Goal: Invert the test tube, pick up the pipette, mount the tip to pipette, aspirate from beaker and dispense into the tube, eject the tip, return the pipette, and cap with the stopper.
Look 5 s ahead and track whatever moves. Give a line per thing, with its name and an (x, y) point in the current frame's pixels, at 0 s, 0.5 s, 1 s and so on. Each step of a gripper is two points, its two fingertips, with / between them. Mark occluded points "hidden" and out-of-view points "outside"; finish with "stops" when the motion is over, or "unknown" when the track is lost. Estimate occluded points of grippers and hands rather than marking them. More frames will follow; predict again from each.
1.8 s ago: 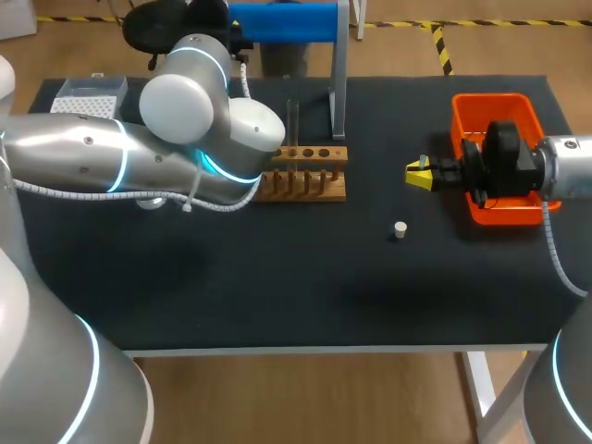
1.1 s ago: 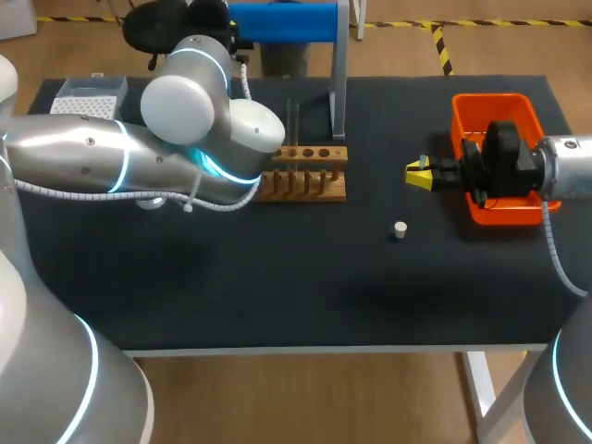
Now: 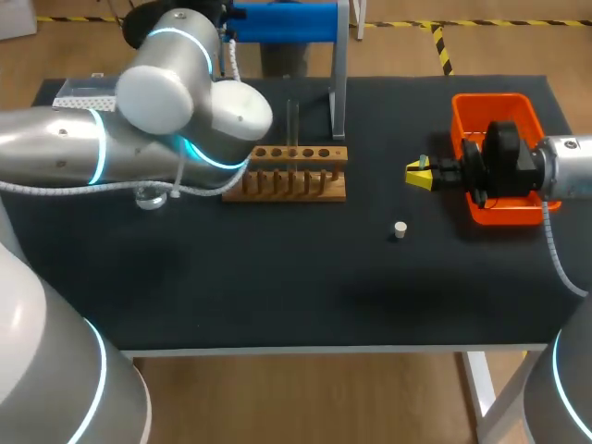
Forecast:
white and blue pipette: (220, 19) (210, 11) (205, 11) (206, 13) (224, 17) (256, 20) (282, 24) (295, 29) stops
robot's left gripper: outside outside outside outside outside outside outside/(295, 1) outside/(313, 6) stops

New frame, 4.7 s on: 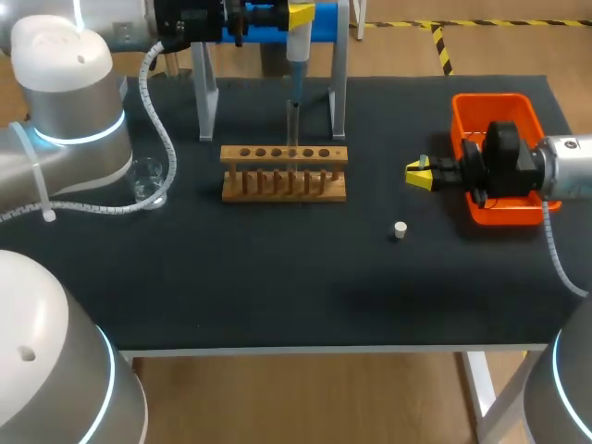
translucent blue pipette tip: (421, 169) (417, 166) (388, 161) (364, 156) (360, 158) (356, 159) (346, 152) (334, 146) (321, 144) (310, 143) (305, 140)
robot's right gripper: (403, 175)/(402, 173) (399, 172)/(399, 169) (370, 167)/(370, 164) (347, 162)/(347, 159) (341, 164)/(341, 161) (338, 165)/(338, 162) (331, 157)/(331, 154) (317, 150)/(317, 148) (303, 150)/(303, 147) (291, 147)/(291, 145) (287, 147)/(287, 144)

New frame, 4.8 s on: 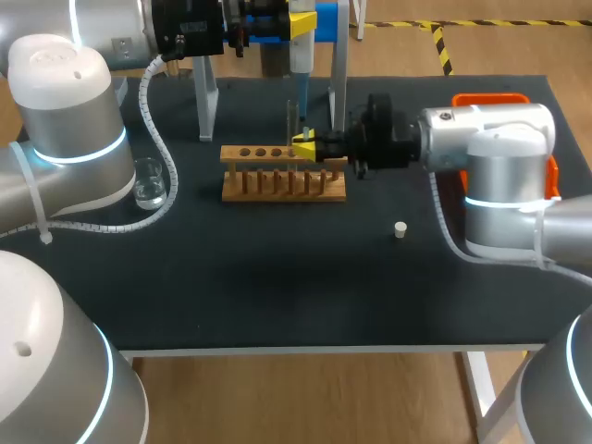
translucent blue pipette tip: (306, 142) (302, 139) (302, 135) (302, 132) stops
robot's right gripper: (289, 147)/(289, 145) (286, 145)/(285, 142) (285, 140)/(285, 138) (284, 137)/(284, 134) (284, 135)/(283, 132) (286, 135)/(286, 132) (289, 134)/(289, 132) (286, 131)/(286, 128) (284, 128)/(284, 123) (303, 163)/(301, 129) (342, 182)/(339, 142)

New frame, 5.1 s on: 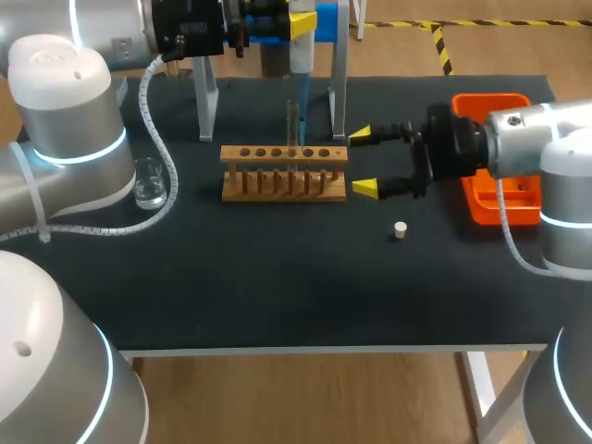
white and blue pipette: (302, 39) (302, 39) (264, 47) (216, 55) (155, 60) (132, 64) (123, 68) (120, 72) stops
translucent blue pipette tip: (302, 129) (302, 129) (265, 132) (221, 136) (165, 138) (145, 139) (139, 142) (137, 146) stops
robot's left gripper: (313, 6)/(316, 15) (313, 6)/(316, 15) (300, 8)/(303, 18) (226, 25)/(229, 36) (157, 32)/(160, 42) (135, 35)/(138, 45) (127, 40)/(130, 49) (122, 44)/(126, 53) stops
robot's right gripper: (348, 184)/(345, 144) (354, 186)/(351, 146) (354, 186)/(351, 146) (354, 186)/(351, 146) (354, 186)/(351, 146) (354, 186)/(351, 146) (354, 186)/(351, 146) (354, 186)/(351, 146) (354, 186)/(351, 146) (347, 191)/(342, 148) (288, 196)/(289, 153)

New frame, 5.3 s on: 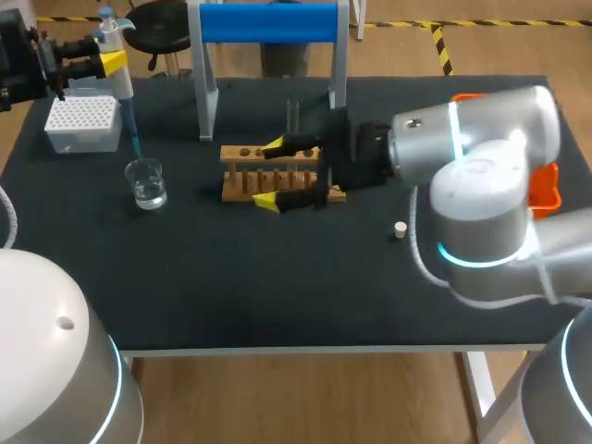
white and blue pipette: (119, 73) (119, 73) (119, 73) (119, 73) (119, 73) (120, 75) (122, 86) (123, 97) (124, 110) (124, 114) (125, 117)
translucent blue pipette tip: (137, 147) (137, 147) (137, 147) (137, 147) (137, 147) (137, 149) (140, 157) (142, 165) (143, 173) (142, 177) (144, 180)
robot's left gripper: (121, 44)/(125, 53) (121, 44)/(125, 53) (121, 44)/(125, 53) (121, 44)/(125, 53) (121, 44)/(125, 53) (122, 44)/(125, 53) (125, 50)/(129, 59) (125, 70)/(129, 79) (125, 83)/(129, 92) (126, 87)/(129, 95) (127, 90)/(130, 98)
robot's right gripper: (253, 199)/(259, 157) (215, 206)/(228, 167) (191, 209)/(208, 171) (173, 206)/(194, 168) (172, 207)/(194, 169) stops

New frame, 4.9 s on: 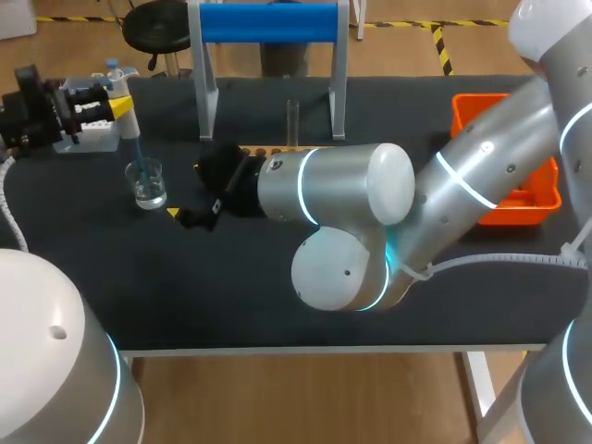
robot's right gripper: (169, 211)/(193, 172) (169, 211)/(193, 172) (169, 211)/(193, 172) (168, 195)/(190, 154) (169, 139)/(190, 95) (161, 101)/(169, 74) (137, 67)/(137, 67) (117, 53)/(117, 53) (98, 50)/(98, 50) (89, 57)/(89, 57) (90, 63)/(90, 63)

